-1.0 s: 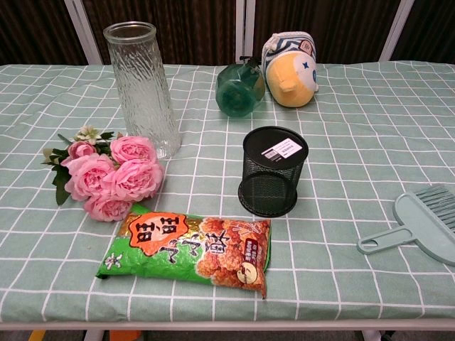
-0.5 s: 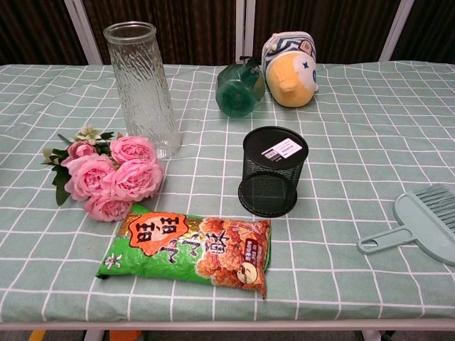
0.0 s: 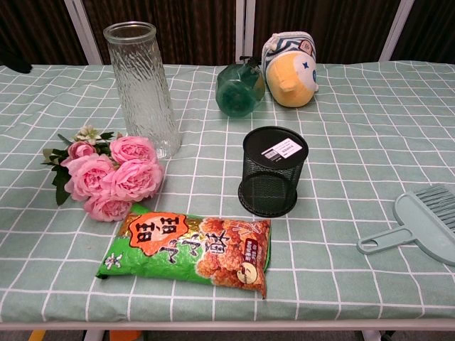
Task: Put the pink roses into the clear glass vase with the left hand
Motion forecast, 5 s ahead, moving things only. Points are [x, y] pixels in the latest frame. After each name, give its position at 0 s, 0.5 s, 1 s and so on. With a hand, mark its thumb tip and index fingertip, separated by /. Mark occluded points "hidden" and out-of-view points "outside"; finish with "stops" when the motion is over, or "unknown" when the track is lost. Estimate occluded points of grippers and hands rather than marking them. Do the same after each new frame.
pink rose bouquet: [106, 173] [106, 173] [106, 173] [108, 173] [103, 174] [83, 171] [51, 136] [14, 32] hidden hidden hidden
left robot hand: [0, 153]/[31, 70] [54, 213]/[127, 126] [79, 211]/[150, 136] [96, 214]/[166, 147] [99, 214]/[163, 155] [103, 196]/[139, 153] [74, 148]/[101, 113] [16, 29]/[41, 0] outside outside outside

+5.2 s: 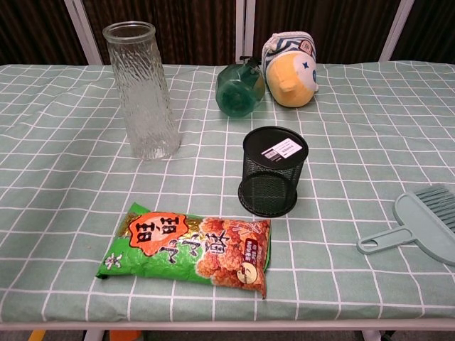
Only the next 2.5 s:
pink rose bouquet: hidden [116, 4] [111, 8] [130, 18] stops

